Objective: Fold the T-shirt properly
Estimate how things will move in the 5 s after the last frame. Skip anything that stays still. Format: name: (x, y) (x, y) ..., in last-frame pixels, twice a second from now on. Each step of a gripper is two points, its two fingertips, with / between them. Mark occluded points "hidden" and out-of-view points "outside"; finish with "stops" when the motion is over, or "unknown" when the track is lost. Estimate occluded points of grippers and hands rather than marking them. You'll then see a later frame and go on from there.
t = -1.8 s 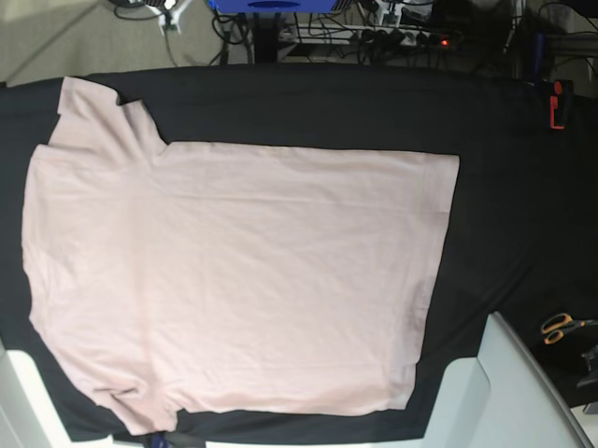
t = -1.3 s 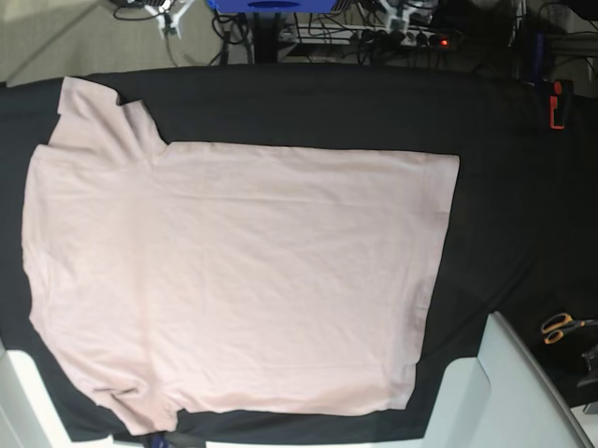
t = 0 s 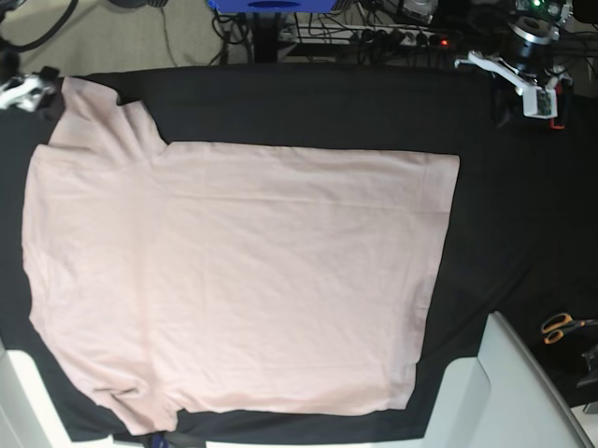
pale pink T-shirt: (222, 267) (222, 267) (222, 267) (222, 267) (222, 267) (222, 267) (222, 267) (222, 267) (222, 267) (222, 270) (225, 279)
robot's left gripper: (501, 122)/(500, 122) (505, 133)/(505, 132) (503, 131)/(503, 131) (492, 140)/(477, 144) (485, 135)/(474, 144) (479, 152)/(468, 162) (451, 169)/(438, 177) (444, 170)/(440, 172) (439, 165)/(438, 166) (444, 176)/(443, 177) (426, 212)/(424, 212)
robot's right gripper: (55, 121)/(28, 110) (55, 119)/(35, 102) (79, 119)/(62, 107) (78, 99)/(78, 99) (78, 99)/(77, 99) (78, 100)/(77, 99) (78, 102)/(77, 102) (78, 103)/(78, 103) (69, 103)/(69, 103) (60, 156)/(59, 156) (75, 238)/(75, 238)

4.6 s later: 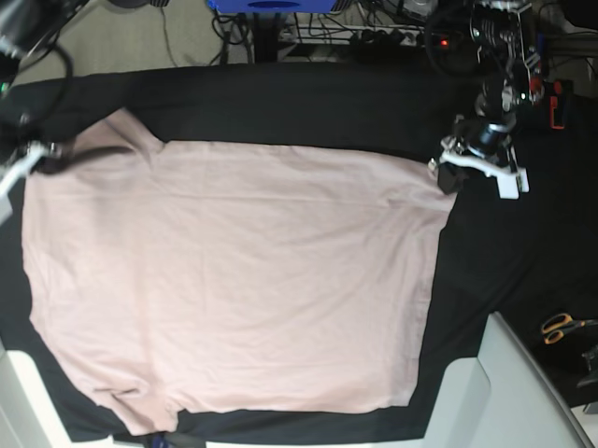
pale pink T-shirt: (222, 272) (225, 281) (224, 296) (224, 308) (224, 315) (224, 318) stops
robot's left gripper: (446, 189)/(445, 189) (424, 211)/(423, 211) (428, 262)/(426, 263) (423, 266)/(422, 267) (432, 281)/(430, 281) (435, 290)/(434, 290) (435, 287)/(434, 288) (435, 282)/(434, 283) (435, 287)/(434, 287) (437, 302)/(436, 302) (430, 286)/(429, 286)
robot's right gripper: (57, 173)/(56, 173) (83, 250)/(82, 250) (92, 283)/(92, 283) (80, 309)/(79, 309) (75, 335)/(75, 334) (90, 344)/(89, 344) (110, 351)/(110, 351) (117, 352)/(116, 352) (126, 364)/(125, 364) stops

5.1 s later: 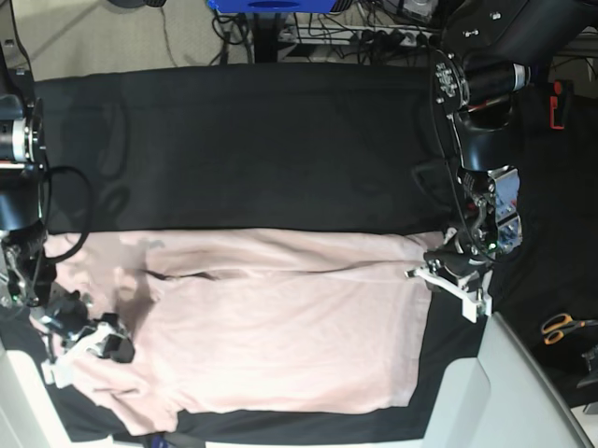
pale pink T-shirt: (226, 320) (226, 320) (226, 320) (226, 320) (226, 320) (226, 320) (226, 320) (226, 320) (226, 319) (227, 315) (230, 294)
robot's left gripper: (432, 287)/(431, 287) (471, 329)/(442, 340) (480, 210)/(453, 218) (477, 186)/(450, 194) (470, 192)/(443, 201) (457, 217)/(435, 233) (439, 233)/(419, 251) (440, 240)/(422, 261) (432, 246)/(422, 258) (427, 246)/(426, 247) (433, 240)/(432, 241)
robot's right gripper: (128, 365)/(117, 362) (67, 361)/(47, 343) (37, 255)/(36, 221) (34, 273)/(36, 238) (41, 252)/(41, 251) (43, 250)/(43, 249) (43, 250)/(43, 249) (43, 248)/(43, 247) (43, 248)/(43, 247) (42, 247)/(42, 246) (29, 242)/(29, 241)

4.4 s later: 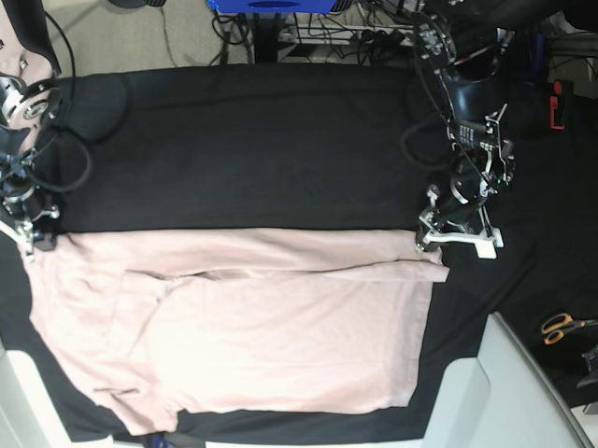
pale pink T-shirt: (226, 319) (229, 299) (233, 278) (235, 257) (234, 234) (233, 212) (232, 200) (231, 191) (236, 188) (242, 187) (247, 186)
robot's left gripper: (426, 245)/(425, 246) (430, 240)/(429, 241) (439, 211)/(438, 212) (449, 162)/(448, 163) (452, 135)/(451, 135) (451, 108)/(449, 109) (453, 106)/(451, 106) (449, 83)/(447, 84) (449, 85)/(448, 85) (471, 88)/(469, 88) (500, 75)/(476, 86)
robot's right gripper: (43, 248)/(43, 247) (32, 242)/(31, 241) (33, 223)/(32, 223) (32, 181)/(31, 180) (36, 135)/(35, 134) (36, 121)/(35, 120) (29, 120)/(29, 119) (30, 119)/(30, 118) (32, 112)/(32, 111) (31, 116)/(20, 90) (31, 112)/(20, 85)

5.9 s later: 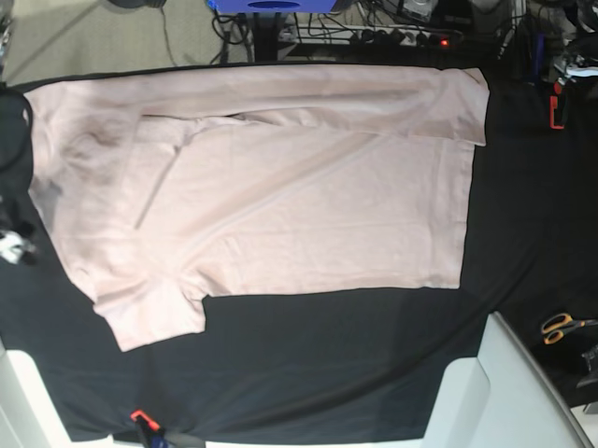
robot's left gripper: (596, 82)/(579, 100) outside/(588, 87) outside/(587, 86) (596, 62)/(581, 81) (577, 81)/(558, 98) (545, 220)/(524, 235) (495, 271)/(471, 285) (456, 277)/(432, 289) (446, 272)/(445, 273) (446, 277)/(445, 277) (461, 270)/(460, 270)
robot's right gripper: (30, 264)/(6, 246) (73, 272)/(45, 258) (88, 283)/(60, 268) (79, 276)/(71, 272) (65, 274)/(64, 273) (67, 275)/(66, 275) (73, 275)/(72, 275) (72, 275)/(71, 275) (68, 274)/(67, 273) (61, 280)/(60, 280) (63, 282)/(62, 281)

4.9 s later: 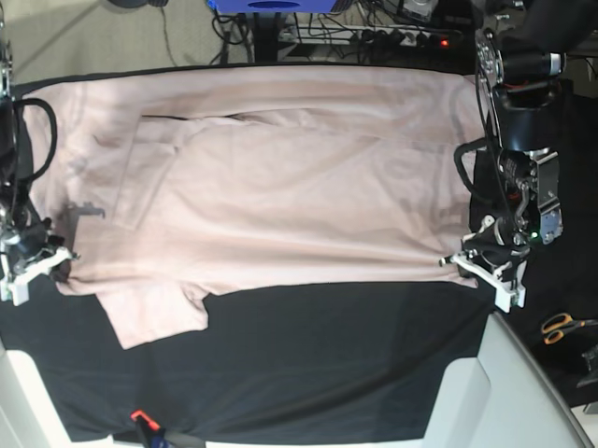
pale pink T-shirt: (246, 185) (246, 183) (245, 171) (244, 161) (244, 153) (245, 146) stops
robot's left gripper: (464, 274)/(463, 274) (465, 267)/(464, 267) (463, 236)/(462, 237) (463, 222)/(462, 222) (476, 201)/(474, 201) (478, 182)/(477, 182) (465, 174)/(464, 174) (463, 174)/(462, 174) (463, 176)/(462, 176) stops
robot's right gripper: (63, 284)/(62, 283) (71, 269)/(70, 268) (53, 256)/(52, 256) (53, 235)/(52, 234) (56, 212)/(55, 212) (59, 188)/(58, 188) (55, 199)/(29, 195) (110, 281)/(79, 282) (141, 275)/(108, 275) (135, 270)/(134, 270) (102, 275)/(101, 275)

